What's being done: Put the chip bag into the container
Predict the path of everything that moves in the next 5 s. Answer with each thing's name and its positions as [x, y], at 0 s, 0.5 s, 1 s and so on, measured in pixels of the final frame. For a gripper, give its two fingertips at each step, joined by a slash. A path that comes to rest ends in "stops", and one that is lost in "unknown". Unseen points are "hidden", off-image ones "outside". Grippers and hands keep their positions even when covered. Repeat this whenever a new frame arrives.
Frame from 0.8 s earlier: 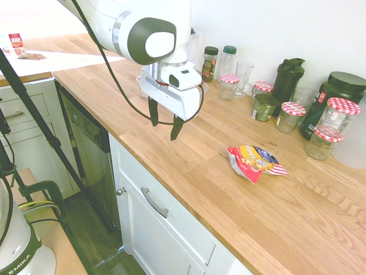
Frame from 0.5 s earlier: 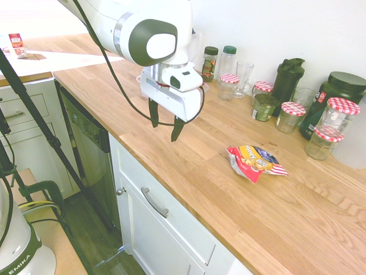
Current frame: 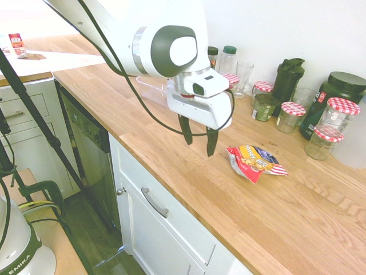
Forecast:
colorful chip bag: [255, 162] [256, 161] [258, 160] [259, 161] [262, 161] [255, 138] [212, 68] [190, 73] [168, 79] [169, 84] [170, 88]
gripper: [214, 155]/[194, 144] [252, 161]/[230, 154] [251, 162]/[229, 156] [248, 163]/[231, 158] [244, 163]/[237, 161] [246, 138]/[246, 138] [202, 66]/[202, 66] [166, 66]/[166, 66] [157, 73]/[157, 73] [160, 81]/[160, 81] [160, 77]/[157, 80]

